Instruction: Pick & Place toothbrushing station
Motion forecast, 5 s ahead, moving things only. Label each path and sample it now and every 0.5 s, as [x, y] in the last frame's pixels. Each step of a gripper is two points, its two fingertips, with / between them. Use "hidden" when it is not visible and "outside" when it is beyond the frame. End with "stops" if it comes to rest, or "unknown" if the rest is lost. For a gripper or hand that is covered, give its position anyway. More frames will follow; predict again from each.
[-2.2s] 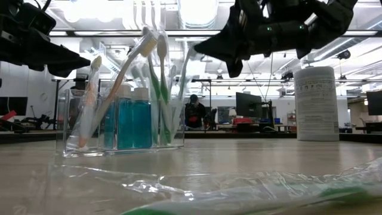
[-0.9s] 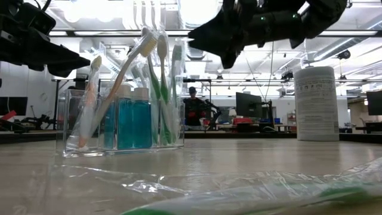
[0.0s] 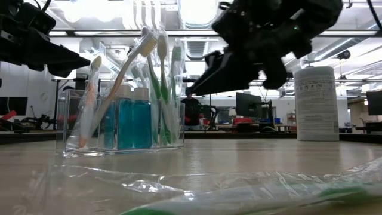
clear acrylic organizer with toiletries: [121, 124] [122, 124] [129, 124] [135, 124] [140, 124] [141, 124] [141, 124] [139, 124] [139, 124] [141, 124] [147, 124]
wrapped pale teal toothbrush: [175, 94] [174, 94] [178, 95] [181, 95] [184, 96] [185, 96] [184, 96] [182, 96] [182, 96] [185, 96] [190, 96]
robot's right gripper: [196, 93]/[192, 91] [173, 105]/[170, 102] [177, 109]/[175, 107] [179, 110]/[178, 108] [198, 103]/[196, 103] [202, 100]/[201, 100] [199, 107]/[196, 106] [196, 101]/[189, 99] [195, 105]/[189, 102] [199, 109]/[194, 107] [210, 109]/[203, 108]

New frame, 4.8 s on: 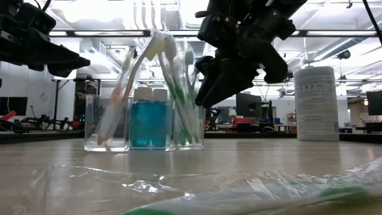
clear acrylic organizer with toiletries: [144, 124] [150, 124] [151, 124] [153, 124] [159, 125] [173, 125] [188, 123] [205, 117] [207, 118] [210, 119] [213, 120]
wrapped pale teal toothbrush: [190, 96] [191, 96] [192, 96] [194, 96] [199, 97] [210, 96] [231, 89] [253, 82] [256, 84] [259, 87] [261, 88]
robot's right gripper: [205, 110]/[198, 109] [207, 106]/[201, 105] [211, 107]/[205, 105] [210, 107]/[207, 107] [212, 108]/[211, 108] [226, 106]/[226, 106] [253, 96]/[253, 96] [291, 77]/[291, 77] [301, 73]/[296, 74] [297, 51]/[288, 55] outside

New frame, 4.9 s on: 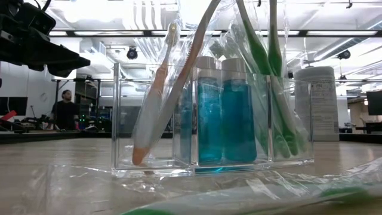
wrapped green and white toothbrush: [269, 197] [269, 197] [269, 197] [269, 197] [266, 196] [256, 189] [258, 179] [263, 163] [292, 101] [309, 76] [325, 50]

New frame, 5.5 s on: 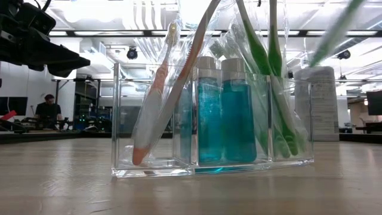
wrapped green and white toothbrush: [341, 25] [330, 30] [320, 37] [312, 50] [304, 63] [304, 63] [301, 63] stops

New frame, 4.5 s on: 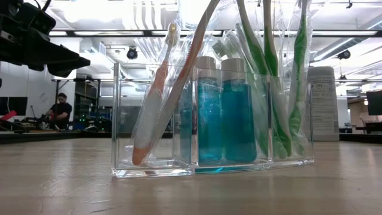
robot's right gripper: outside outside outside outside outside outside/[309, 3] [311, 19]/[309, 22] [308, 44]/[306, 47] [304, 51]/[304, 53] stops

